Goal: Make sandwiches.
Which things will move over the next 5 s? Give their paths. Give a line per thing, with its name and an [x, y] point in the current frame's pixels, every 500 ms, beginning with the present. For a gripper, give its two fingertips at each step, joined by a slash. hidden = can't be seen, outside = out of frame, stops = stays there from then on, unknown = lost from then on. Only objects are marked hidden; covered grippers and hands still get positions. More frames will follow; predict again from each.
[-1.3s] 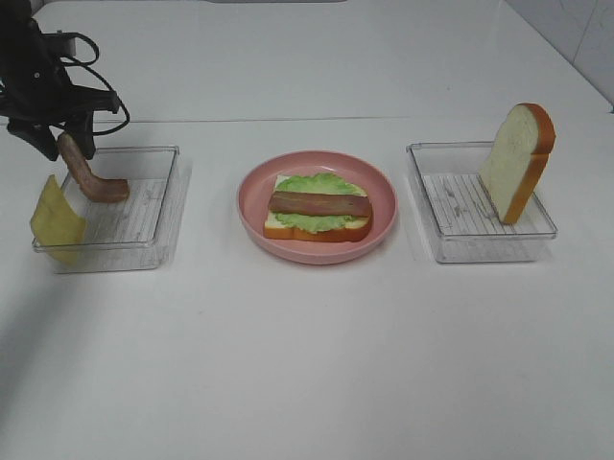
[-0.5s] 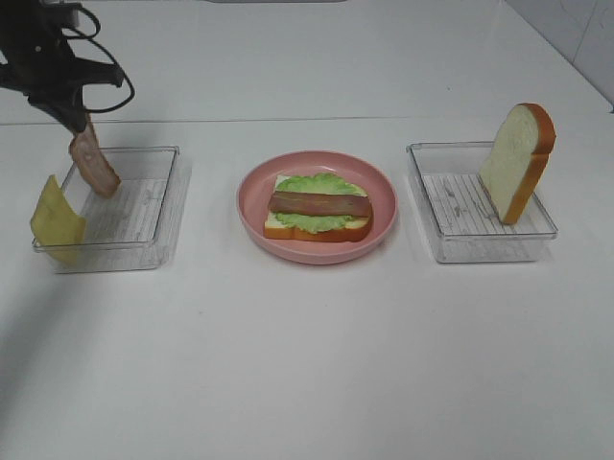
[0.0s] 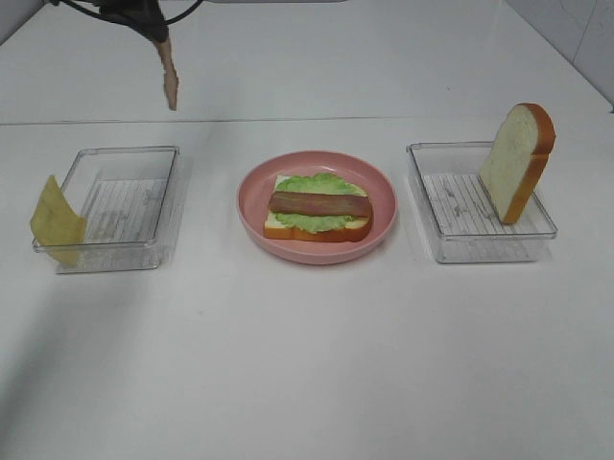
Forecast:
bacon strip: [168, 69] [233, 109] [299, 150] [349, 183] [337, 187] [325, 191] [318, 196] stops
left gripper: [158, 41]/[166, 39] [227, 83]/[235, 81] [297, 124]/[304, 122] [347, 158]/[358, 156] [322, 164]/[347, 162] [296, 169]/[337, 167] [262, 130]/[332, 128] [132, 96]/[226, 95] [6, 139]/[91, 139] [5, 185]/[94, 190] [13, 221]/[99, 229]

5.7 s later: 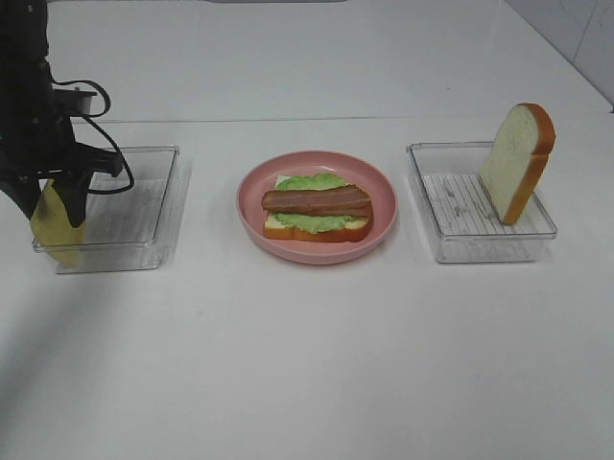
yellow cheese slice: [58, 221] [60, 222] [62, 222] [61, 209] [56, 143] [109, 87] [257, 105] [359, 150] [327, 183] [319, 193] [311, 202]
left gripper: [33, 220]/[77, 226] [41, 221]/[70, 225] [48, 221]/[64, 225] [47, 207]/[56, 211] [38, 141]/[46, 145] [92, 86]/[100, 91] [244, 106]/[250, 110] [347, 150]/[353, 155] [319, 178]/[324, 184] [306, 190]/[311, 196] [281, 189]/[318, 187]

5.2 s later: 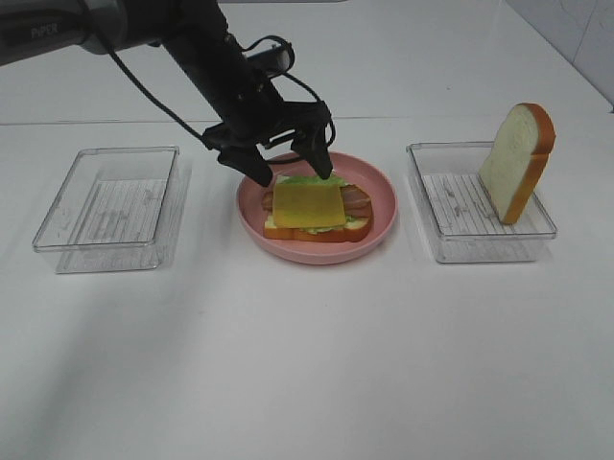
left gripper: [267, 185]/[326, 178] [201, 94]/[279, 103] [35, 81]/[53, 88] outside outside outside outside outside outside outside outside

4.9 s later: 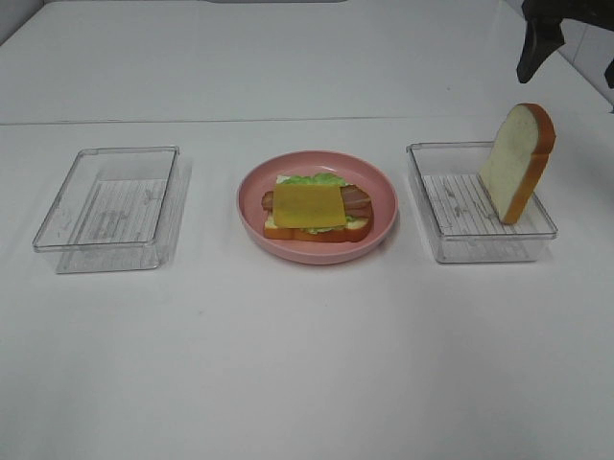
white bread slice: [518, 163] [518, 163] [518, 163] [518, 163] [519, 166] [515, 125] [491, 94] [387, 102] [304, 120] [304, 154] [305, 169]
right gripper: [522, 82]/[610, 87] [501, 126]/[581, 128] [485, 149]/[558, 151] [486, 158]/[548, 161] [513, 162]/[533, 159] [510, 120]/[531, 119] [486, 88]/[508, 90] [385, 96]/[405, 103] [303, 113]/[323, 124] [304, 147]/[323, 156] [305, 161]/[324, 171]

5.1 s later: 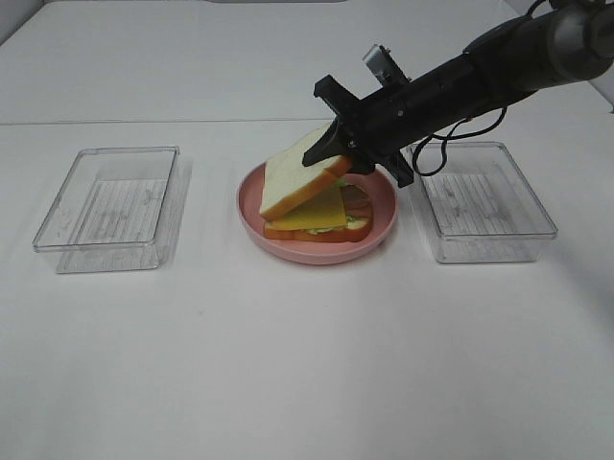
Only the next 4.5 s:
white bread slice: [305, 172] [310, 179] [315, 186] [319, 190] stops
right gripper: [305, 164]/[324, 173] [328, 151]/[364, 162] [351, 139]/[403, 151] [397, 124]/[468, 129] [476, 109]/[563, 101] [523, 102]/[612, 97] outside outside outside outside

